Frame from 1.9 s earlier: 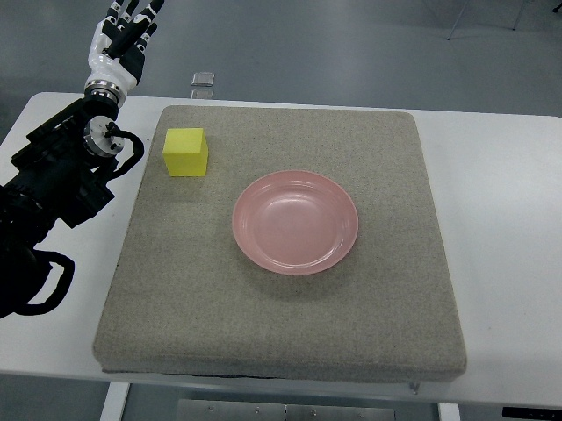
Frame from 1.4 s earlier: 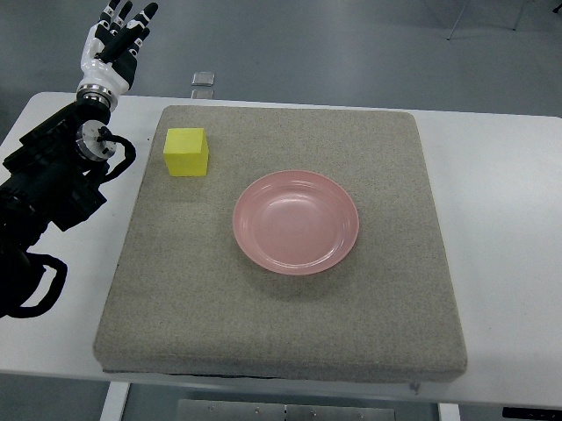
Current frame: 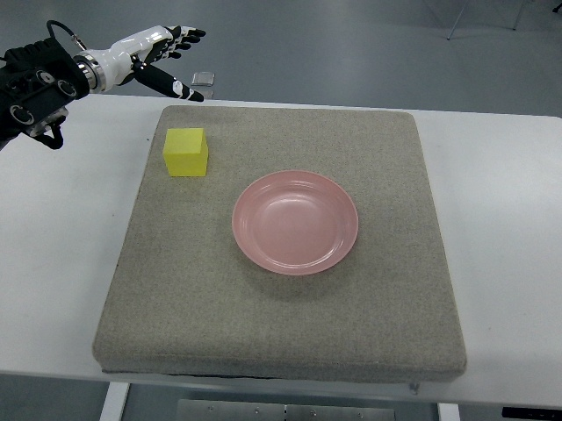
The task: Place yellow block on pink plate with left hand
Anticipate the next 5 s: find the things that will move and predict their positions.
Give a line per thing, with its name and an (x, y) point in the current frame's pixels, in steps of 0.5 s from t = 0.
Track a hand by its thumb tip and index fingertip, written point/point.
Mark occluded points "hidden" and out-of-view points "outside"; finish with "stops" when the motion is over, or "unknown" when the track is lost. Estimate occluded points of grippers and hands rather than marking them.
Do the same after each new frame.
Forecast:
yellow block: (185, 152) (185, 152) (185, 152) (185, 152) (185, 152) (185, 152) (184, 155) (184, 155) (201, 152) (229, 149) (267, 151)
black and white robot hand: (202, 98)/(205, 33) (180, 125)/(214, 64) (163, 151)/(207, 95) (161, 171)/(204, 119) (172, 175)/(212, 124) (176, 179)/(214, 130) (181, 173)/(209, 141) (185, 170)/(206, 146) (202, 167)/(222, 145) (229, 164)/(251, 141) (265, 166)/(290, 144)

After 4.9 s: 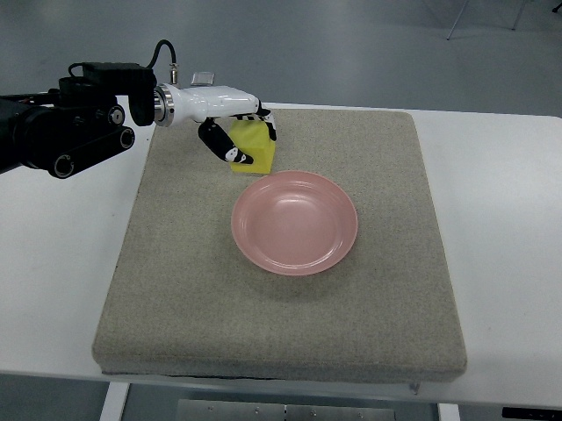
yellow block: (252, 146) (295, 172) (311, 205) (314, 208) (317, 210) stops
black and white robot hand: (252, 161)/(275, 139) (293, 187)/(319, 168) (306, 220)/(335, 203) (298, 221)/(342, 192) (290, 221)/(348, 180) (257, 193)/(313, 143) (210, 146)/(251, 87) (192, 119)/(203, 56) (178, 95)/(161, 29) (169, 81)/(132, 34) (178, 54)/(142, 22)

